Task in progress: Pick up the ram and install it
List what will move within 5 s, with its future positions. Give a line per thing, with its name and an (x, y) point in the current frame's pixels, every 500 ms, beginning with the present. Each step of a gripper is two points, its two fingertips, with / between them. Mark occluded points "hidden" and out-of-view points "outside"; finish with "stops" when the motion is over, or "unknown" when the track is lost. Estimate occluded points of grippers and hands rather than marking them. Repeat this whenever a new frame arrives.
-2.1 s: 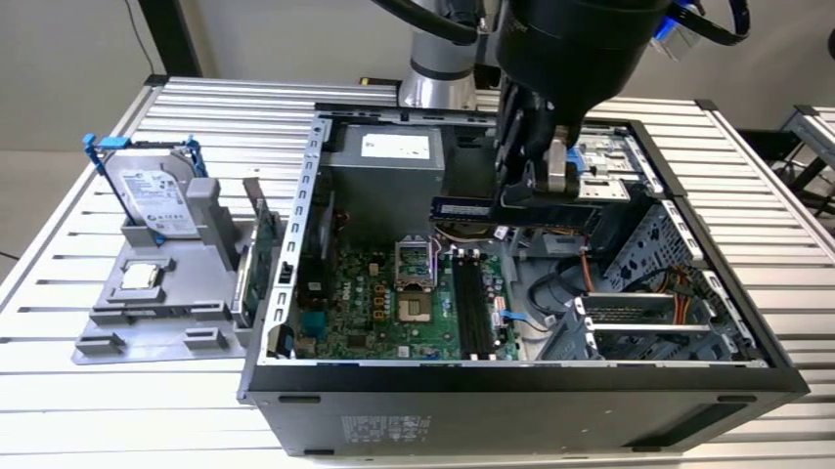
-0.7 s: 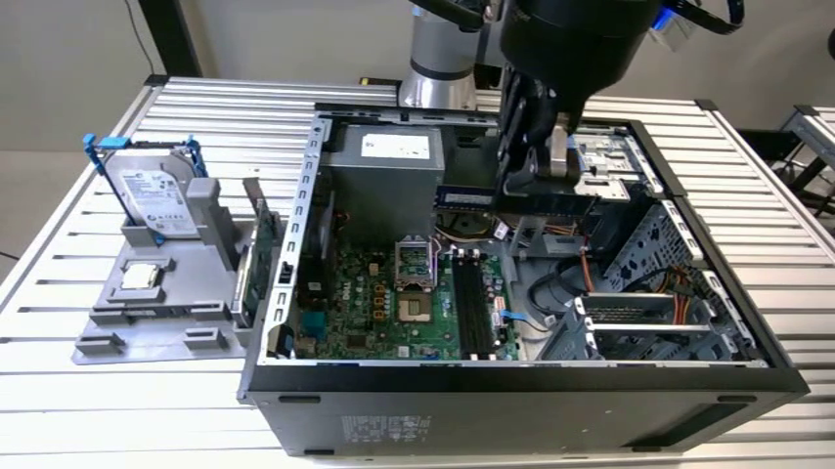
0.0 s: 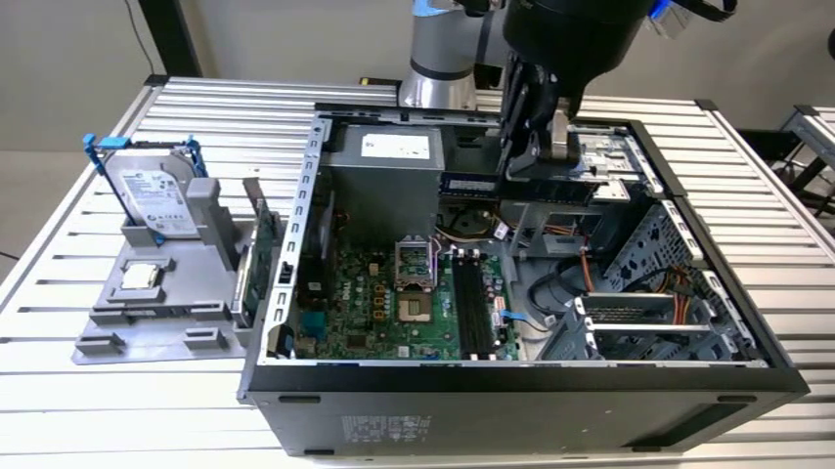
RAM stick: (521, 189) (522, 181) (523, 176) (526, 171) (527, 171) (531, 171) stops
gripper: (505, 189)/(505, 189) (507, 181)/(507, 181) (510, 175)/(510, 175) (512, 170)/(512, 170) (513, 170)/(513, 170) (516, 170)/(516, 170) stops

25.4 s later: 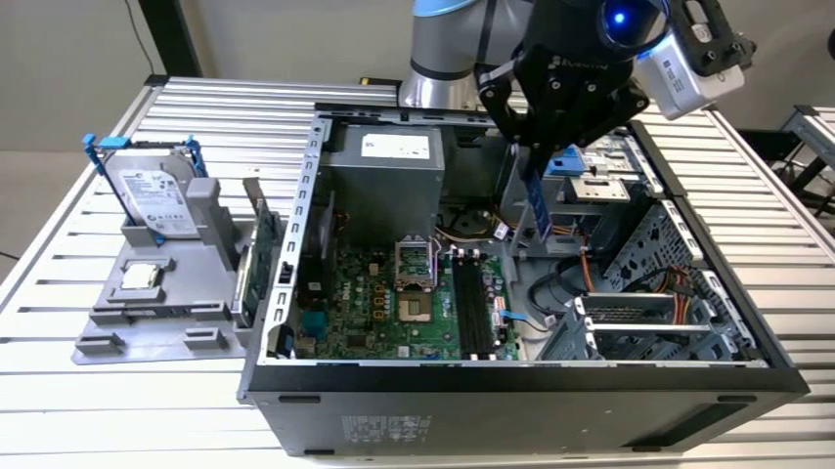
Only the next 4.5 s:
RAM stick: (532, 184) (533, 186) (534, 189) (535, 192) (535, 196) (535, 199) (535, 199) (534, 201) stops
gripper: (529, 173)/(529, 173) (529, 175)/(529, 175) (530, 177)/(530, 177) (530, 179)/(530, 179) (530, 182)/(530, 182) (529, 185)/(529, 185) (529, 185)/(529, 185) (529, 186)/(529, 186) stops

